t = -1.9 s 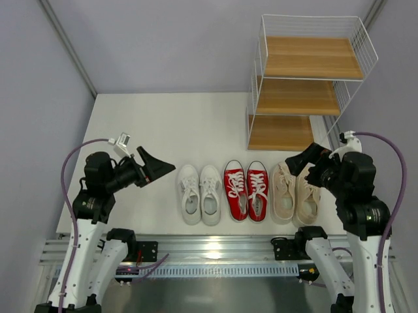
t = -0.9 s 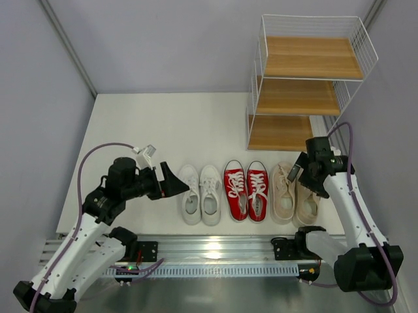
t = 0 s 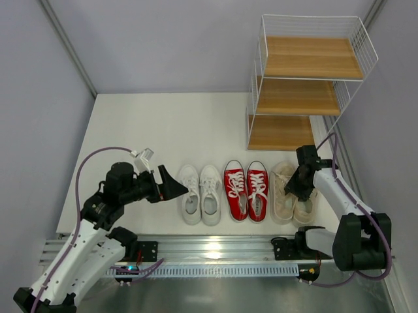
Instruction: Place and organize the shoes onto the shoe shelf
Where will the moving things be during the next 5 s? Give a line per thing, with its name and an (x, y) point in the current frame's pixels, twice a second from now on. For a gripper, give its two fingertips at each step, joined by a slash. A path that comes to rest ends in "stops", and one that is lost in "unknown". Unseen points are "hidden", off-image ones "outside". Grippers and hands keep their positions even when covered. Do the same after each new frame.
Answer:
beige sneaker (left foot): (283, 193) (285, 191) (282, 170) (280, 156) (277, 150) (275, 148) (275, 149) (276, 149) (281, 152) (278, 144) (268, 138)
beige sneaker (right foot): (306, 195) (308, 196) (308, 174) (305, 159) (302, 153) (299, 151) (299, 151) (299, 151) (300, 157) (296, 150) (289, 141)
robot's right gripper: (288, 196)/(295, 201) (294, 196)/(295, 196) (293, 175)/(294, 176) (290, 158)/(291, 158) (287, 149)/(288, 150) (283, 150)/(287, 151) (280, 151)/(295, 158) (289, 160)/(289, 160) (290, 161)/(290, 161) (287, 152)/(287, 152) (282, 140)/(282, 140)

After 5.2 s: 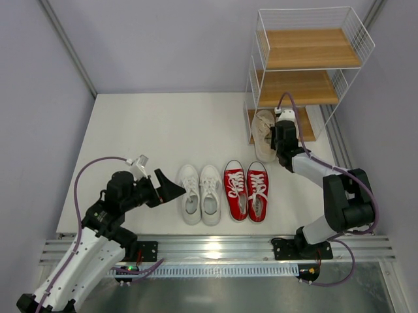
beige sneaker (left foot): (264, 136) (270, 134) (268, 130) (267, 128) (269, 127) stops
beige sneaker (right foot): (286, 137) (293, 136) (293, 131) (291, 130) (293, 129) stops
red sneaker (left foot): (236, 190) (236, 190) (236, 190) (236, 190) (236, 190) (236, 190) (236, 190) (236, 190) (240, 191) (253, 188) (282, 163)
red sneaker (right foot): (257, 192) (257, 192) (257, 192) (257, 192) (257, 192) (257, 192) (257, 192) (257, 192) (261, 191) (274, 187) (309, 164)
robot's right gripper: (279, 138)/(279, 138) (285, 137)/(285, 137) (282, 129)/(282, 129) (281, 129)/(282, 129) (283, 127)/(288, 127) (281, 116)/(302, 118) (253, 161)/(271, 163) (237, 200)/(255, 201) (249, 204)/(250, 204) (268, 199)/(268, 199) (298, 176)/(299, 176)

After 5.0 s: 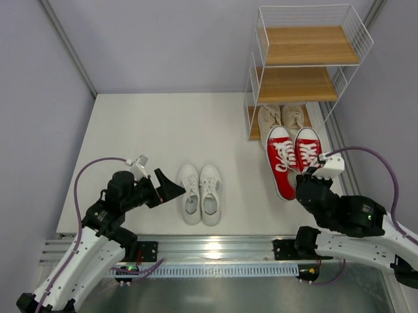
red sneaker (left foot): (282, 163) (284, 138) (285, 121) (284, 114) (287, 96) (286, 85) (285, 77) (286, 79) (288, 82) (287, 80) (284, 78)
red sneaker (right foot): (309, 164) (312, 137) (312, 119) (308, 113) (311, 96) (309, 86) (307, 78) (309, 81) (312, 83) (311, 81) (308, 78)
robot's right gripper: (298, 176)/(299, 176) (307, 139)/(307, 139) (303, 132)/(303, 132) (303, 118)/(303, 118) (306, 101)/(306, 101) (302, 92)/(303, 92) (302, 81)/(302, 81) (301, 83)/(301, 83) (304, 89)/(304, 89) (303, 81)/(303, 81) (301, 82)/(301, 83)

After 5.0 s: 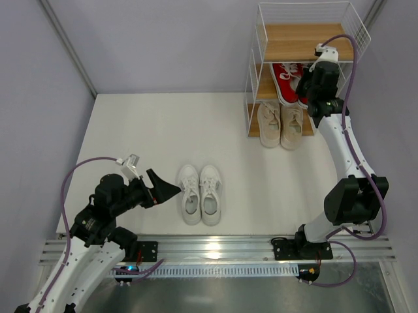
white sneaker (left foot): (189, 194) (189, 194) (189, 194) (189, 194) (189, 194) (189, 194) (189, 194) (189, 194) (196, 195) (213, 194) (237, 188)
white sneaker (right foot): (210, 195) (210, 195) (210, 195) (210, 195) (210, 195) (210, 195) (210, 195) (210, 195) (216, 193) (234, 189) (260, 185)
robot's right gripper: (301, 83)/(301, 83) (301, 85)/(301, 85) (302, 85)/(302, 85) (298, 69)/(313, 71) (307, 80)/(324, 84) (235, 170)/(248, 166) (196, 204)/(210, 199) (194, 206)/(209, 204) (192, 207)/(198, 205) (242, 190)/(243, 190) (254, 194)/(255, 194)

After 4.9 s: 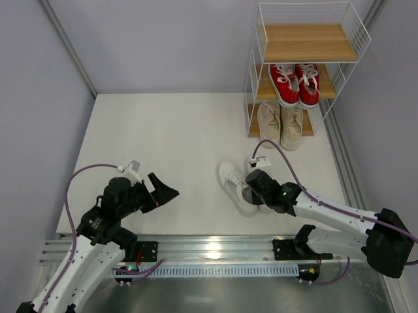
white sneaker (left foot): (237, 188) (236, 188) (236, 188) (244, 177) (269, 138) (304, 67) (306, 23) (284, 27) (288, 28) (291, 34) (293, 39)
white sneaker (right foot): (260, 185) (260, 185) (260, 185) (267, 172) (301, 135) (353, 66) (358, 20) (320, 25) (325, 27) (328, 34) (329, 41)
robot's right gripper: (255, 194)/(255, 194) (247, 194)/(258, 192) (251, 194)/(255, 194) (259, 194)/(260, 194) (290, 153)/(290, 153) (330, 93)/(331, 93) (347, 26)/(348, 26) (307, 37)/(307, 37) (310, 40)/(311, 40) (318, 42)/(318, 42) (316, 24)/(342, 27)

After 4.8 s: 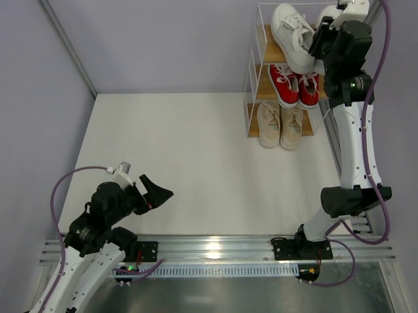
robot's left gripper: (156, 199)/(172, 192) (155, 180)/(172, 173) (195, 89)/(197, 87) (199, 99)/(200, 98) (187, 119)/(188, 119) (171, 137)/(171, 137) (169, 142)/(170, 142) (164, 146)/(165, 146) stops
robot's right gripper: (315, 35)/(326, 36) (334, 15)/(363, 21) (352, 22)/(380, 29) (302, 37)/(322, 35) (296, 45)/(315, 44) (293, 50)/(311, 49) (306, 46)/(321, 47) (305, 45)/(317, 48) (308, 36)/(330, 41) (339, 25)/(364, 34) (334, 45)/(340, 46)

